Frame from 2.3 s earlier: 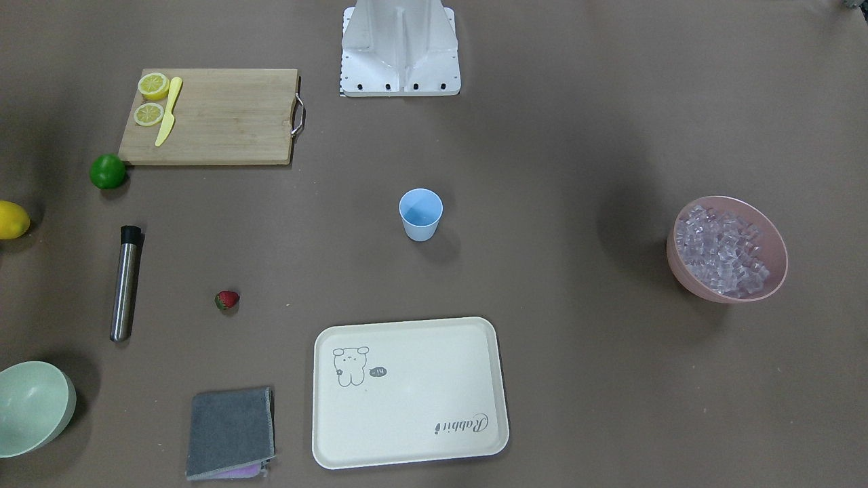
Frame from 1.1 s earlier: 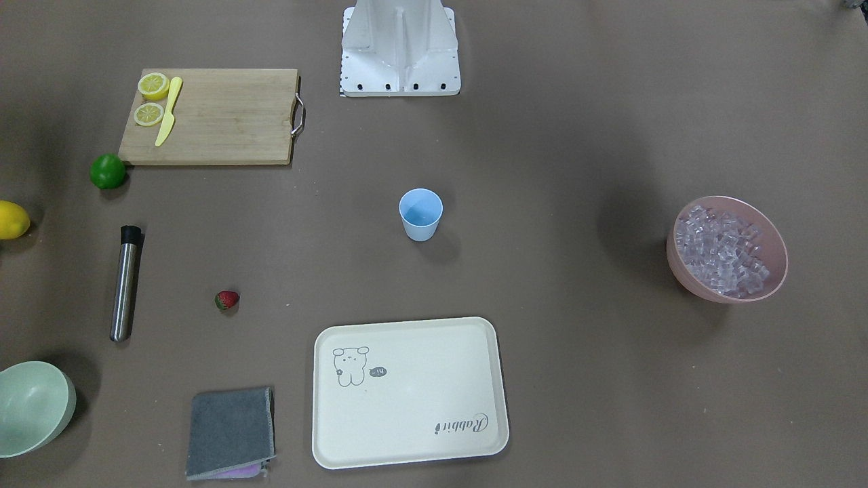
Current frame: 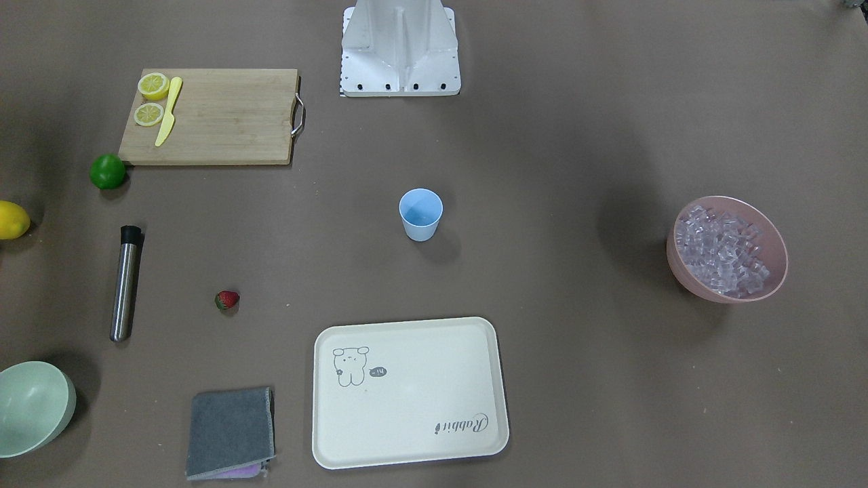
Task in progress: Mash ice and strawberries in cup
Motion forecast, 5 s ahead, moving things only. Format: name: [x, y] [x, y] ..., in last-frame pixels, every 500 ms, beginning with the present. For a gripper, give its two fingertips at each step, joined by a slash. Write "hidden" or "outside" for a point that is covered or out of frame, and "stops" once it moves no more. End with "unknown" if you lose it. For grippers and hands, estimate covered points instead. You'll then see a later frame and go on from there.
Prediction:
clear ice cube: [716, 239] [716, 239] [716, 239] [716, 239] [716, 239] [716, 239] [719, 239] [723, 240] [727, 241] [691, 245] [641, 250]
robot's left gripper: outside outside outside/[837, 236] [795, 248]/[741, 228] [757, 244]/[710, 223] [748, 241]/[703, 221] [743, 243]/[704, 226] [727, 244]/[708, 235] [733, 244]/[720, 239] [720, 250]/[707, 243] [632, 254]/[620, 245]

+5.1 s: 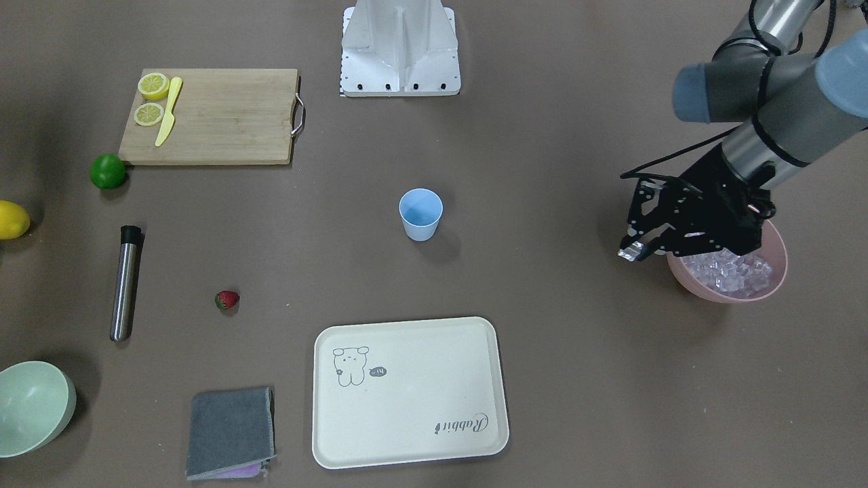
clear ice cube: [631, 251] [524, 229] [450, 215] [439, 218] [428, 220] [420, 222] stops
robot's left gripper: [608, 251]/[596, 241] [505, 231]/[493, 221] [439, 214]/[428, 206] [428, 210]/[417, 202] [431, 210]/[420, 201] [457, 224]/[418, 192] [514, 249]/[470, 215] [613, 273]/[567, 233] [698, 272]/[654, 232] [731, 260]/[688, 225] [754, 260]/[709, 230]

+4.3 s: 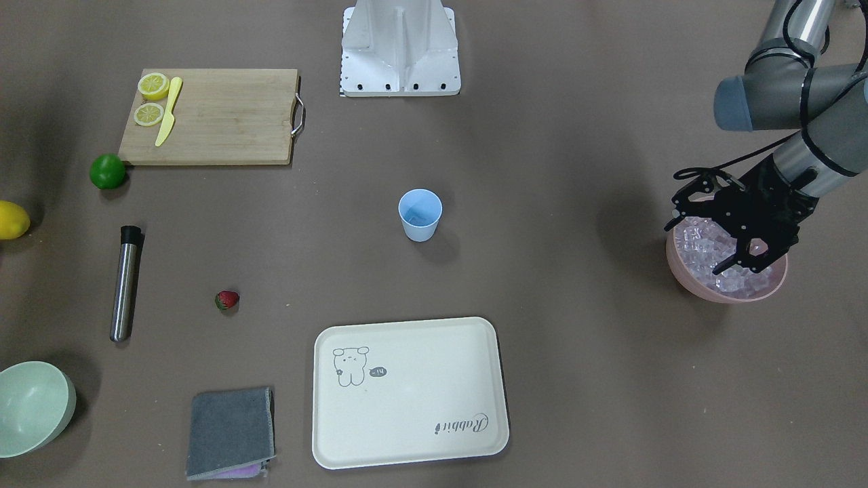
robot's left gripper: [719, 265]/[676, 227] [747, 258]/[702, 226] [755, 262]/[709, 234] [736, 259]/[690, 236] [732, 261]/[687, 239] [727, 256]/[683, 233] [724, 253]/[684, 232] [707, 249]/[690, 239] [706, 237]/[705, 237] [713, 245]/[701, 238] [716, 250]/[679, 229]

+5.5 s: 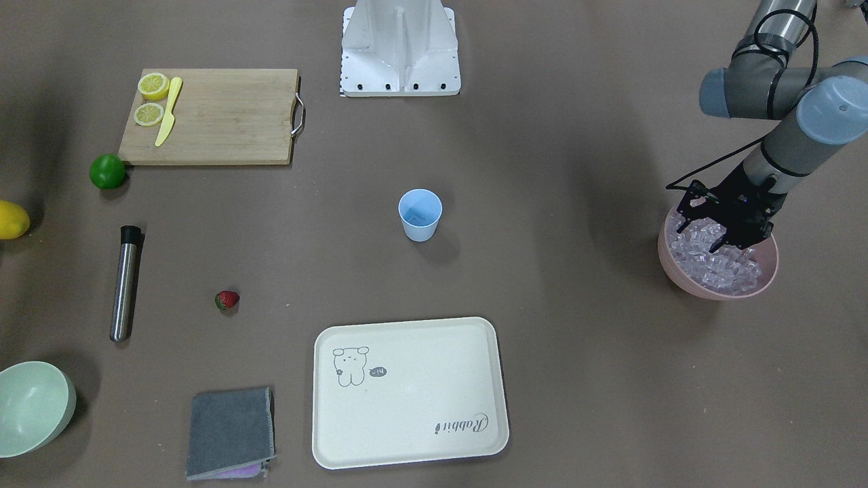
clear ice cube: [696, 239] [696, 239] [696, 239] [696, 239] [704, 236] [669, 232] [604, 227] [553, 217] [510, 209] [466, 204] [426, 200]
robot's left gripper: [712, 248]/[682, 230] [712, 248]/[682, 229] [710, 249]/[683, 232] [709, 247]/[689, 234] [714, 239]/[701, 230] [699, 242]/[686, 233] [619, 239]/[607, 230] [528, 216]/[515, 206] [455, 202]/[443, 193] [438, 199]/[427, 190] [431, 211]/[420, 202]

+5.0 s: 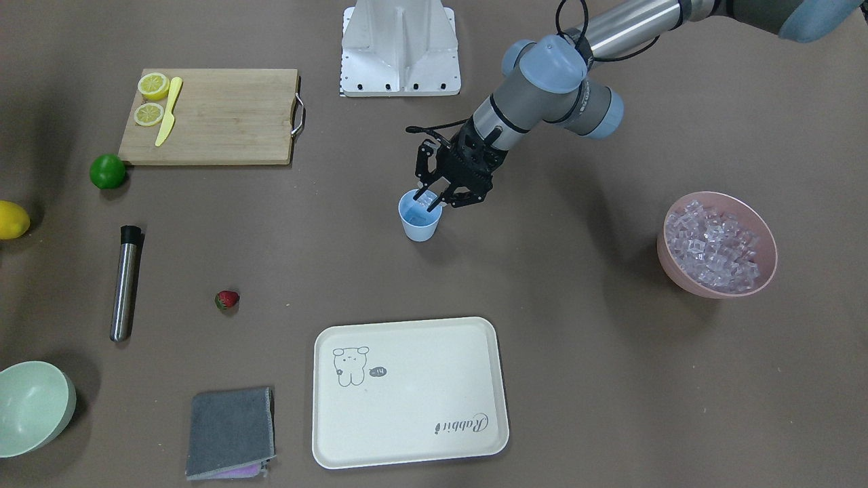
clear ice cube: [426, 199] [424, 210] [423, 220] stops
robot's left gripper: [431, 211]/[421, 201] [431, 212]/[412, 195] [478, 228]/[441, 191] [573, 251]/[536, 211] [665, 254]/[628, 215] [730, 248]/[692, 215] [758, 250]/[718, 224] [748, 258]/[710, 235] [724, 258]/[688, 235] [710, 254]/[677, 232] [705, 252]/[676, 232]

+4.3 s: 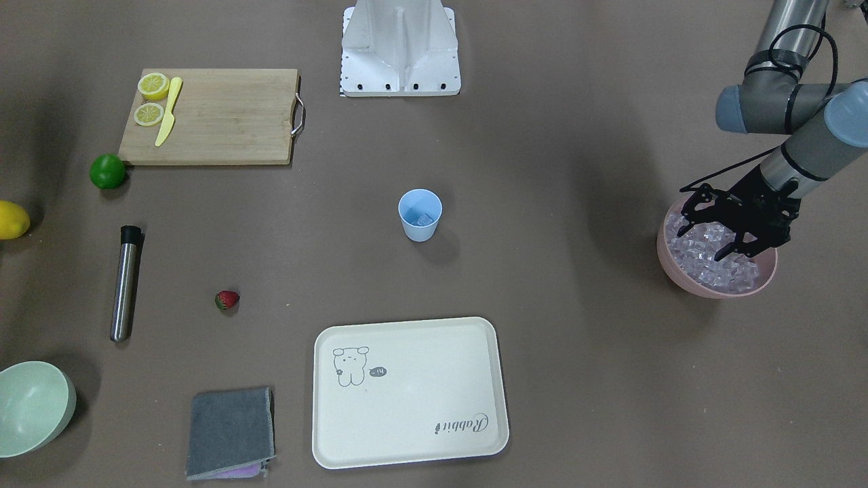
clear ice cube: [694, 248] [698, 247] [702, 246] [714, 245] [692, 245] [649, 238] [567, 220] [485, 203] [425, 191] [422, 195] [418, 200]
robot's left gripper: [716, 256]/[682, 234] [705, 253]/[674, 231] [708, 250]/[690, 238] [724, 250]/[711, 240] [711, 249]/[698, 238] [638, 240]/[625, 228] [543, 224]/[530, 212] [464, 206]/[451, 195] [434, 196]/[422, 186] [429, 201]/[417, 191] [428, 207]/[416, 197]

